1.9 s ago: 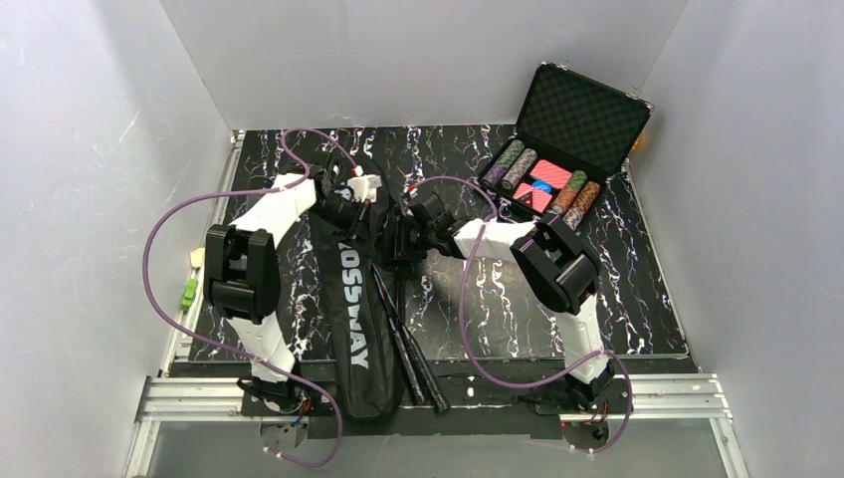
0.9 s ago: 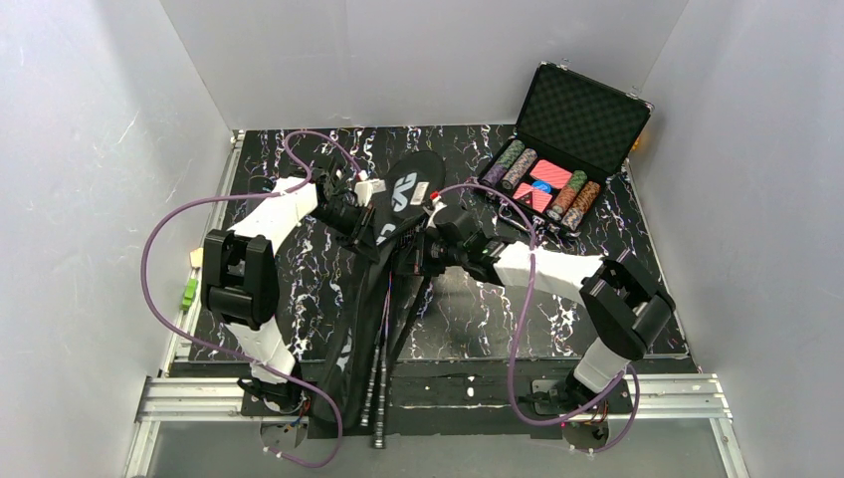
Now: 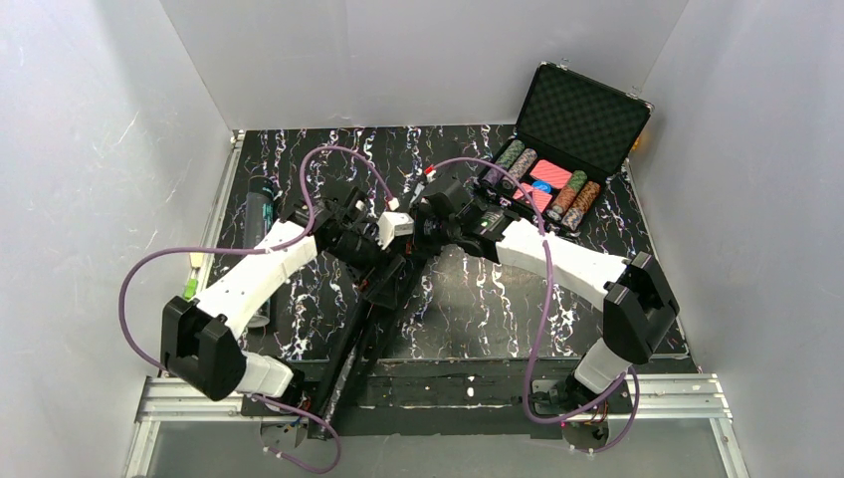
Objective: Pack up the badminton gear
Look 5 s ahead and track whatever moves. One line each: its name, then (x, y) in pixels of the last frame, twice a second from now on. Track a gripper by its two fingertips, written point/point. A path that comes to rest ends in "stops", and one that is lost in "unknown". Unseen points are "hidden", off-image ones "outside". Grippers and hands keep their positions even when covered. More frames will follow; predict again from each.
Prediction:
black Crossway racket bag: (384, 279) (387, 279) (389, 278) (394, 274) (399, 269) (400, 267) (400, 267) (401, 263) stops
badminton racket one: (376, 290) (379, 289) (383, 286) (386, 281) (389, 276) (392, 273) stops
badminton racket two: (378, 297) (381, 295) (385, 291) (388, 284) (392, 278) (394, 276) stops
left gripper: (389, 304)/(396, 298) (381, 308)/(388, 303) (376, 305)/(384, 300) (374, 297)/(382, 292) stops
right gripper: (413, 243)/(410, 236) (415, 244)/(412, 237) (420, 241)/(417, 235) (438, 234)/(434, 228) (457, 223)/(454, 216) (459, 215)/(456, 208) (450, 213)/(448, 206) (464, 195)/(462, 188) (464, 193)/(462, 186) (472, 190)/(470, 184) (472, 187)/(464, 169)

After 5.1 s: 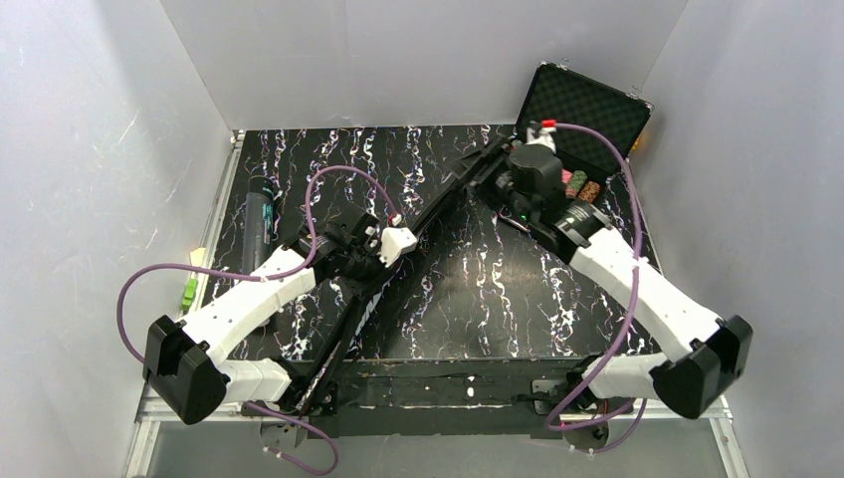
left gripper: (374, 290)/(382, 285) (374, 290)/(382, 285) (374, 290)/(382, 285) (374, 290)/(382, 285) (375, 290)/(383, 285) (376, 290)/(384, 285) (379, 288)/(387, 282) (390, 279)/(398, 274) (368, 251)/(381, 248) stops
right gripper: (472, 186)/(463, 166) (453, 189)/(446, 177) (460, 191)/(456, 183) (465, 195)/(461, 188) (469, 201)/(465, 194) (443, 220)/(439, 214) (423, 251)/(420, 244) (413, 265)/(411, 258) (424, 287)/(421, 279) (446, 287)/(438, 277) (437, 264)/(434, 256)

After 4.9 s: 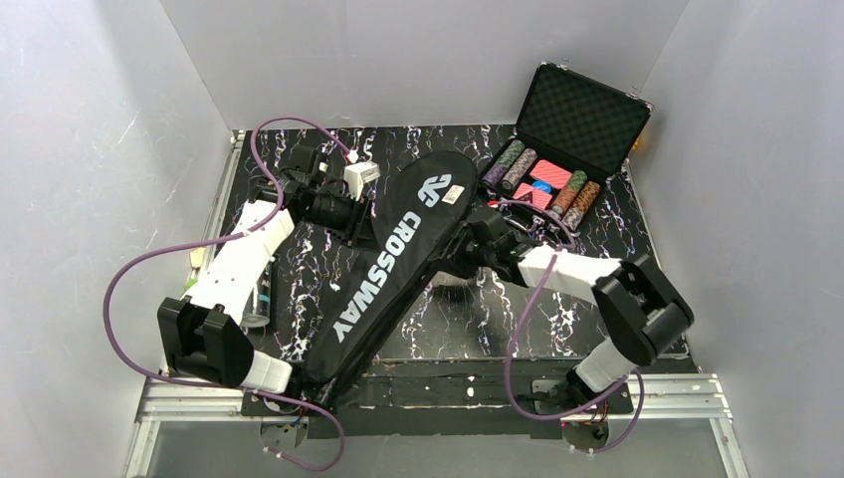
black Crossway racket bag: (397, 257) (395, 256) (416, 193) (425, 235) (419, 289) (409, 308) (401, 309) (397, 305) (390, 288) (386, 284) (385, 281)
dark shuttlecock tube: (259, 254) (259, 254) (259, 254) (259, 254) (259, 254) (259, 254) (259, 254) (259, 254) (259, 254) (245, 255) (241, 255)
left gripper: (364, 247)/(378, 244) (361, 251)/(375, 249) (352, 269)/(370, 266) (325, 275)/(341, 270) (312, 260)/(326, 255) (308, 265)/(318, 261) (306, 266)/(314, 261) (306, 257)/(314, 251) (306, 249)/(314, 245) (310, 262)/(315, 257) (310, 272)/(314, 267)
right gripper: (438, 267)/(435, 259) (435, 254)/(432, 246) (423, 171)/(423, 160) (410, 200)/(414, 193) (410, 261)/(415, 256) (395, 285)/(400, 280) (372, 291)/(377, 285) (359, 296)/(364, 289) (359, 293)/(364, 287) (439, 269)/(431, 245) (430, 271)/(423, 260)

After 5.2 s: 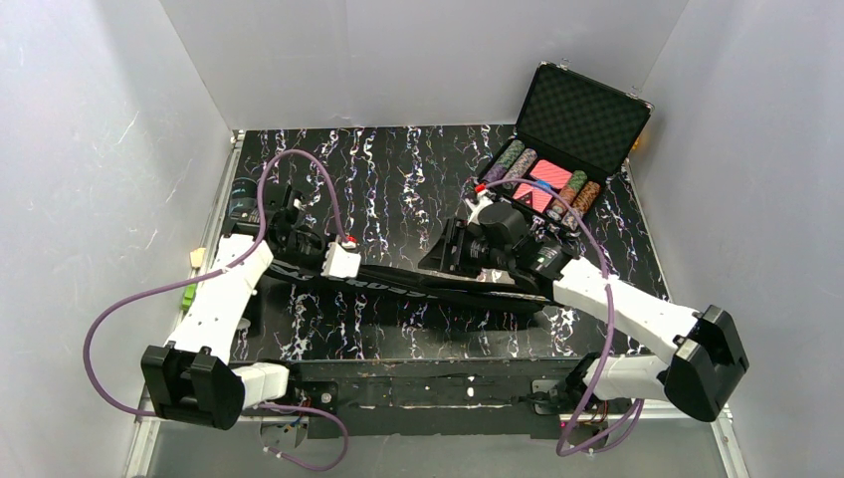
left gripper: (310, 276)/(314, 271) (310, 276)/(314, 271) (311, 276)/(315, 271) (312, 276)/(316, 271) (330, 279)/(334, 274) (396, 292)/(399, 285) (433, 297)/(435, 289) (432, 293)/(434, 285) (426, 292)/(428, 284) stops
right gripper: (427, 272)/(421, 265) (421, 278)/(417, 272) (424, 277)/(420, 272) (446, 276)/(442, 271) (475, 281)/(471, 275) (487, 285)/(484, 278) (494, 286)/(491, 280) (493, 283)/(490, 276) (492, 281)/(488, 275) (506, 289)/(502, 283) (512, 288)/(505, 279)

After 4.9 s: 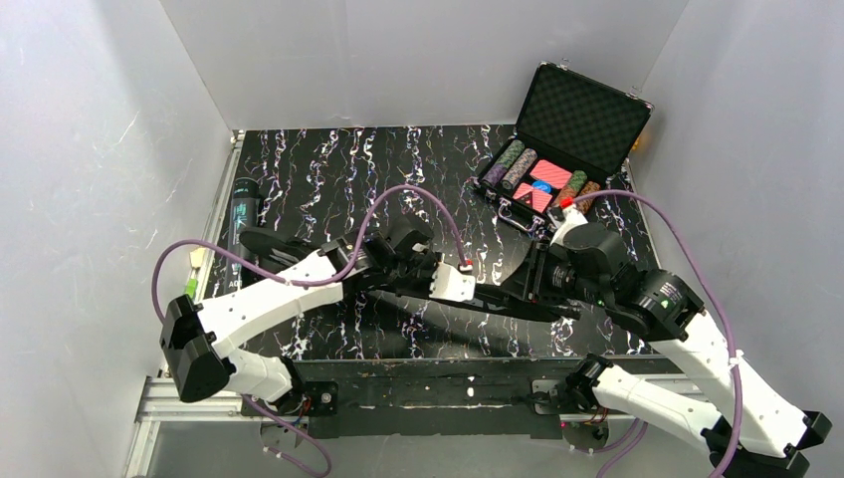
black Crossway racket bag: (400, 275) (394, 275) (393, 264) (393, 262) (383, 262) (379, 263) (385, 263) (390, 258) stops
left gripper: (421, 290)/(423, 283) (420, 285)/(422, 277) (411, 269)/(410, 261) (410, 268)/(409, 260) (406, 268)/(405, 260) (405, 269)/(404, 261) (407, 267)/(406, 259) (411, 258)/(410, 250) stops
right gripper: (506, 290)/(502, 284) (540, 282)/(526, 268) (622, 280)/(616, 273) (598, 259)/(594, 252) (573, 257)/(569, 250) (554, 251)/(550, 242) (582, 238)/(569, 213) (513, 266)/(496, 250) (498, 246)/(487, 233) (497, 234)/(492, 226) (515, 240)/(510, 234)

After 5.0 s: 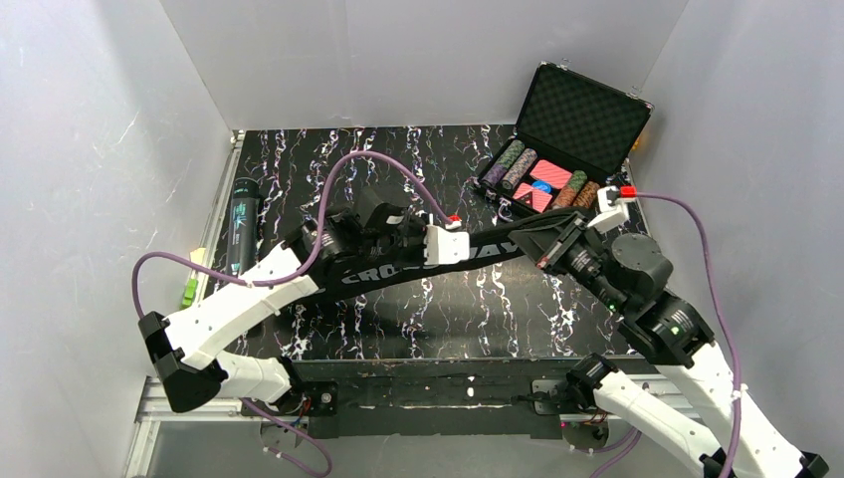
black Crossway racket bag: (396, 261) (401, 263) (412, 262) (403, 280) (406, 290) stops
left gripper: (414, 260)/(413, 252) (410, 265)/(409, 257) (414, 267)/(414, 259) (445, 274)/(468, 273) (441, 268)/(475, 265) (381, 229)/(409, 211) (324, 233)/(334, 196) (309, 252)/(308, 210) (309, 257)/(307, 220) (301, 266)/(312, 237) (309, 262)/(320, 234)
right gripper: (516, 240)/(510, 234) (554, 258)/(548, 250) (585, 278)/(579, 270) (587, 261)/(575, 237) (560, 265)/(561, 241) (556, 252)/(555, 234) (562, 242)/(557, 229) (562, 260)/(567, 234) (562, 258)/(577, 232) (555, 251)/(568, 227) (558, 249)/(570, 225)

